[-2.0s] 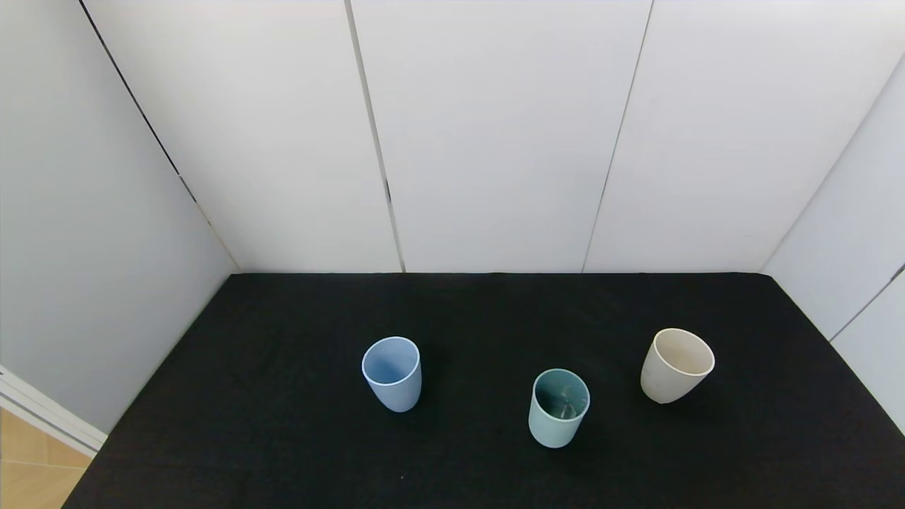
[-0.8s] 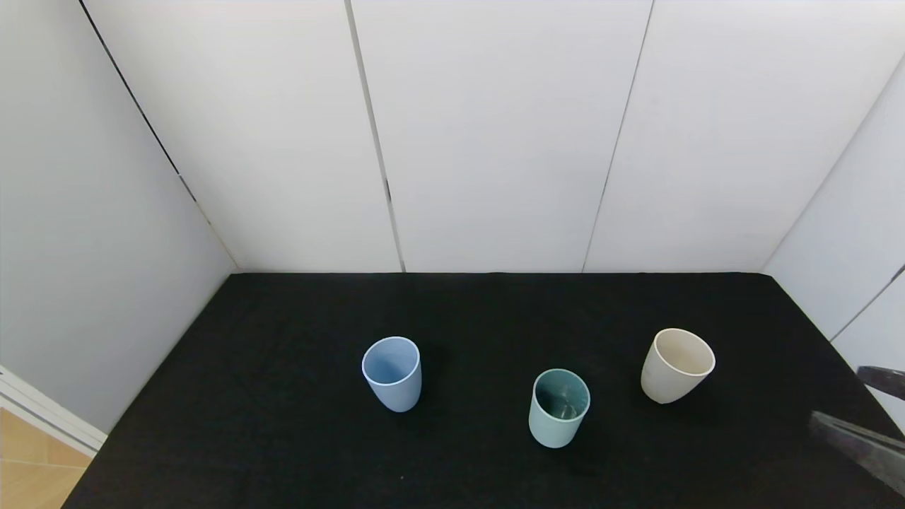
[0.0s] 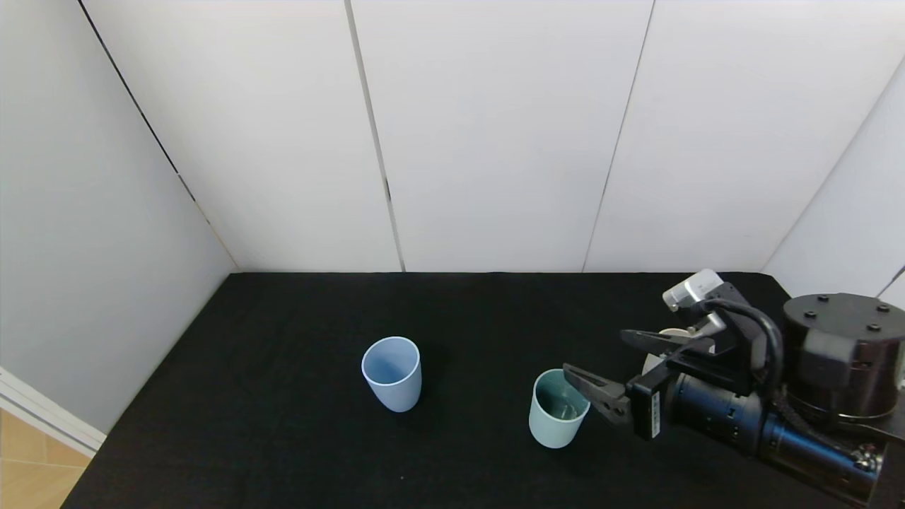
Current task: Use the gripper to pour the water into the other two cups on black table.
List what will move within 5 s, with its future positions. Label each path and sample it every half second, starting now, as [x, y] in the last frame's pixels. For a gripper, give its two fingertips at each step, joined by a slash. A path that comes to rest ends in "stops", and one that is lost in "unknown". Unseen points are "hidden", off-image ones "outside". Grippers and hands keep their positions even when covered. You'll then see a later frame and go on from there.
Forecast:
teal cup: [559, 407] [559, 407] [559, 407] [559, 407] [559, 407] [559, 407] [559, 407] [559, 407] [566, 395] [583, 368] [655, 308]
robot's right gripper: [570, 371]/[625, 337] [550, 400]/[602, 364] [537, 405]/[588, 371] [533, 413]/[583, 380] [529, 422]/[577, 389] [526, 424]/[574, 393] [524, 423]/[572, 392] [532, 420]/[566, 397] [534, 413]/[567, 392] [553, 379]/[588, 360] [625, 313]/[663, 302]

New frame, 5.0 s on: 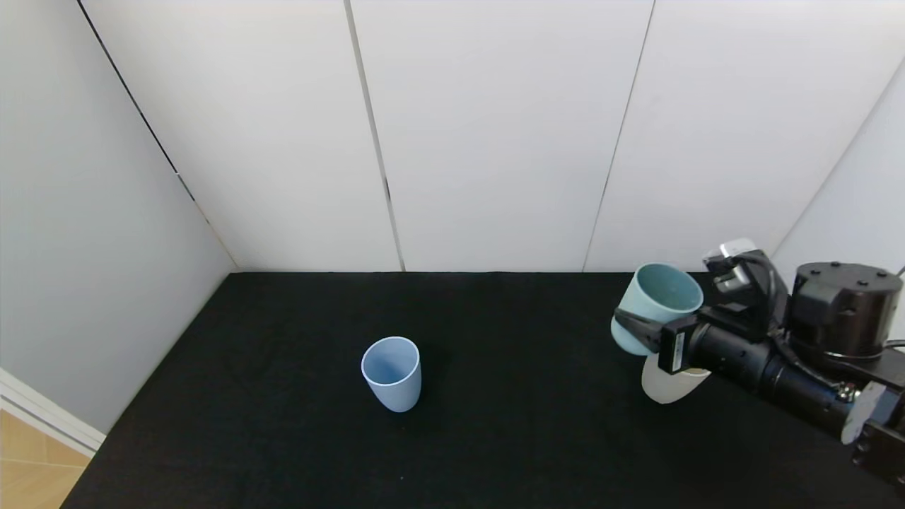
teal cup: [655, 308] [753, 254] [792, 254] [787, 278] [772, 291] [755, 287] [737, 286] [732, 294] [736, 297] stops
robot's right gripper: [625, 313]/[663, 302] [717, 255]/[760, 251] [755, 262]/[803, 247] [751, 295]/[796, 269] [741, 313]/[781, 282] [729, 311]/[767, 278] [722, 308]/[755, 270] [725, 317]/[750, 275] [736, 319]/[754, 274] [742, 315]/[754, 270] [749, 312]/[754, 265]

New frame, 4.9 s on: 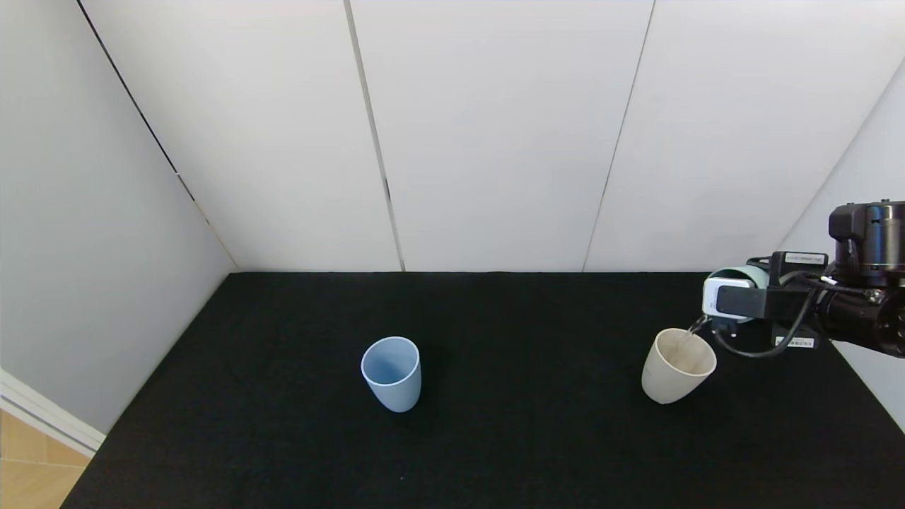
teal cup: [742, 297] [744, 296] [739, 294] [698, 279] [616, 251] [515, 247] [449, 262] [426, 276] [427, 283] [433, 288] [438, 290]
robot's right gripper: [747, 312]/[753, 266] [749, 311]/[754, 265] [742, 314]/[753, 268] [693, 304]/[720, 264] [608, 277]/[634, 235] [518, 264]/[542, 222] [471, 277]/[489, 234] [452, 292]/[460, 247] [443, 300]/[443, 255] [443, 304]/[436, 260] [441, 305]/[426, 263]

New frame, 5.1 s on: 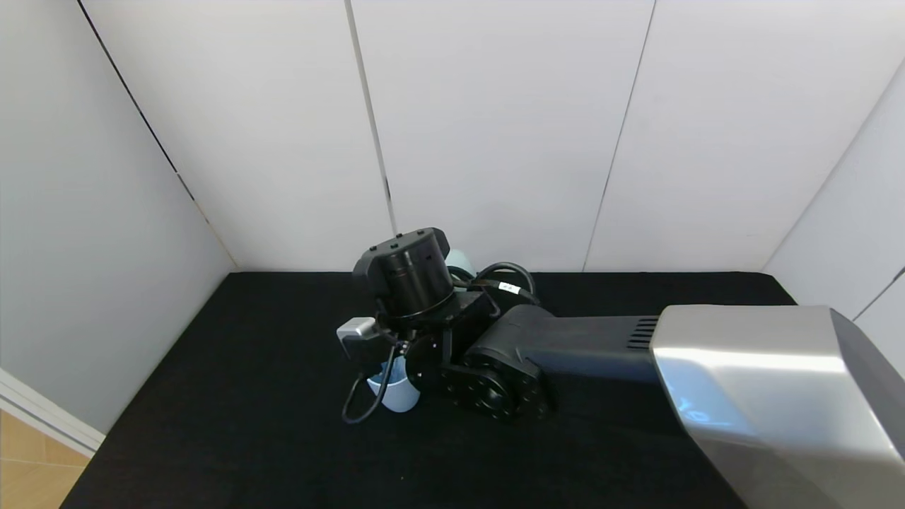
teal cup: [438, 290] [437, 288] [431, 286] [410, 299] [445, 315] [506, 334] [518, 351] [519, 368] [520, 385] stops
robot's right gripper: [441, 304]/[425, 262] [438, 302]/[417, 262] [432, 300]/[412, 260] [421, 327]/[422, 276] [451, 342]/[478, 290] [480, 353]/[525, 316] [498, 377]/[543, 352] [497, 394]/[538, 371] [498, 397]/[537, 377] stops

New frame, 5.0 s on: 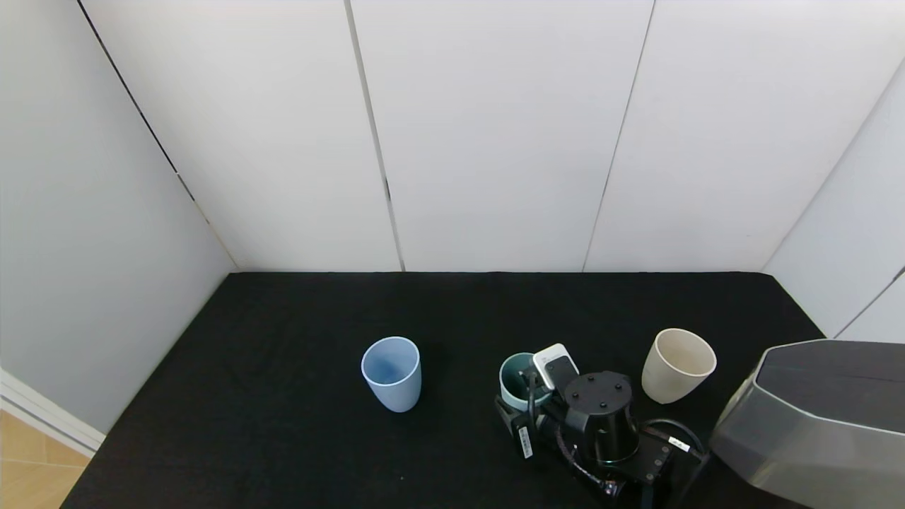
robot's right gripper: [503, 399]/[541, 381] [502, 400]/[542, 381] [496, 399]/[546, 376] [502, 379]/[558, 355] [533, 329]/[598, 308] [592, 315]/[669, 297] [678, 343]/[767, 325] [773, 372]/[871, 366] [897, 490]/outside outside outside

